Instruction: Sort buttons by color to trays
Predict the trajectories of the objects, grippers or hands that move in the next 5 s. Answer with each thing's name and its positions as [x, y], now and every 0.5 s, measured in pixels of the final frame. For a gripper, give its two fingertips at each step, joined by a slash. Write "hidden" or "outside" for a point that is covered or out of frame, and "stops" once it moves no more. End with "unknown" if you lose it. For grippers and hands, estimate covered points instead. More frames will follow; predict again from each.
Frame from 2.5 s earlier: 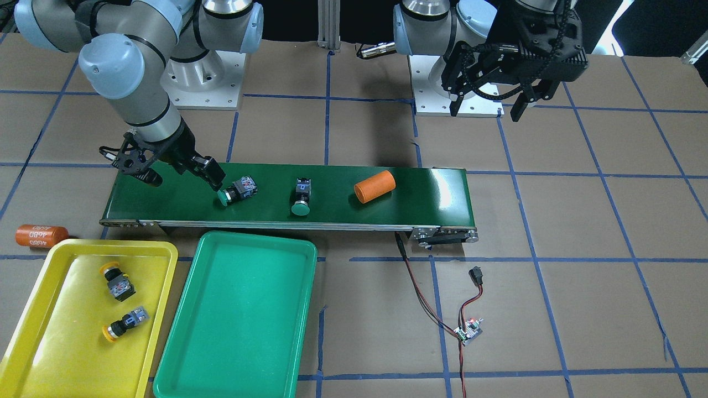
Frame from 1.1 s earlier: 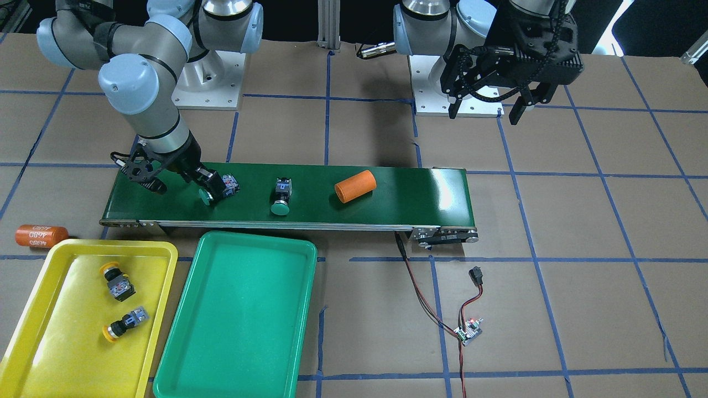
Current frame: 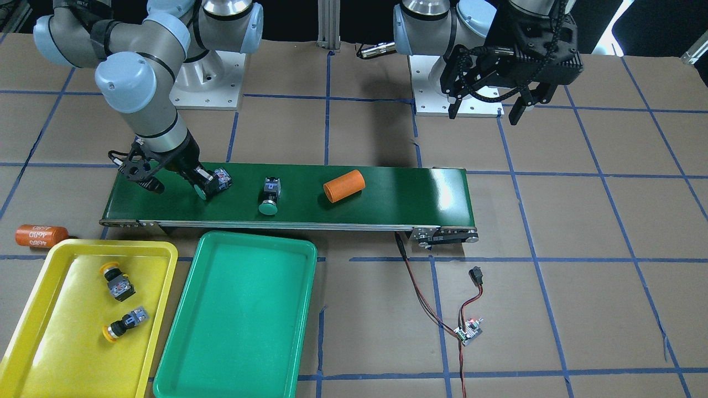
green push button: [212, 184] [209, 229] [205, 275] [205, 284] stops
green push button: [270, 196] [261, 196] [252, 196] [244, 196] [236, 196] [228, 196] [218, 200] [206, 209] [193, 218] [197, 254] [221, 320]
plain orange cylinder: [344, 186] [336, 186] [327, 186] [319, 186] [312, 185] [304, 185] [297, 185] [290, 185] [283, 185] [275, 185] [268, 185]
robot's right gripper: [204, 207]/[191, 200] [195, 255]/[180, 246] [206, 259]/[174, 239] [212, 236]/[177, 215] [217, 202]/[184, 182] [242, 191]/[205, 177] [236, 197]/[198, 186] [219, 196]/[198, 190] [207, 205]/[193, 200] [201, 245]/[186, 241] [216, 278]/[193, 273]

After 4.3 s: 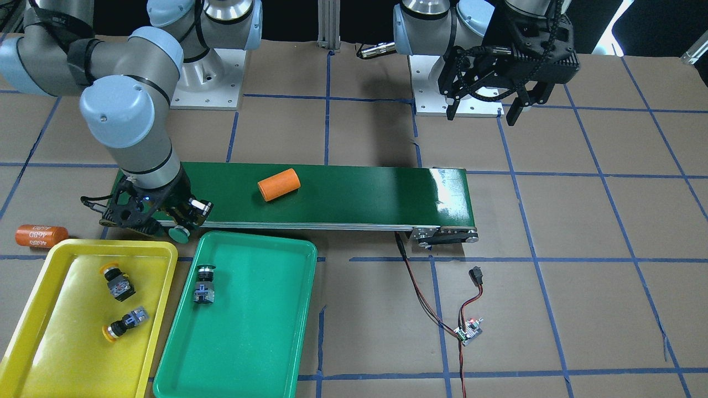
green push button: [186, 223] [210, 290] [226, 335] [229, 341] [231, 346] stops
plain orange cylinder: [279, 185] [271, 185] [264, 184] [256, 184] [248, 184] [240, 184] [232, 183] [224, 182] [215, 182] [207, 182] [199, 182]
robot's right gripper: [197, 224]/[183, 219] [212, 271]/[195, 267] [218, 267]/[179, 258] [207, 203]/[156, 192] [243, 130]/[182, 125] [240, 117]/[176, 122] [210, 112]/[144, 116] [202, 112]/[138, 114] stops

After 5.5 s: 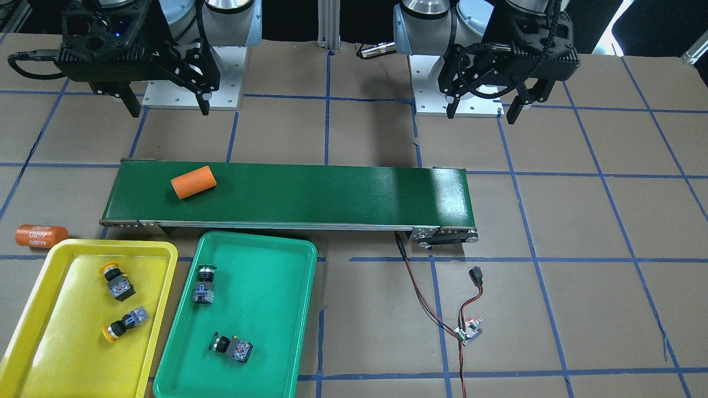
plain orange cylinder: [194, 182] [184, 182] [174, 181] [166, 181] [158, 181] [150, 181] [141, 180] [133, 180] [124, 180] [114, 179] [103, 179]

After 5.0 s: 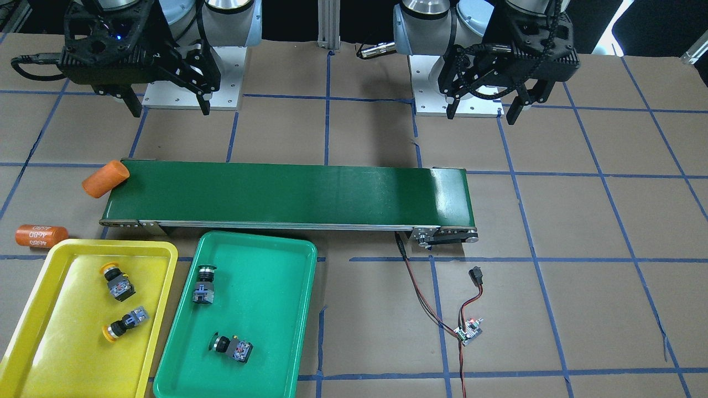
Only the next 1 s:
plain orange cylinder: [105, 178] [82, 192] [60, 206]

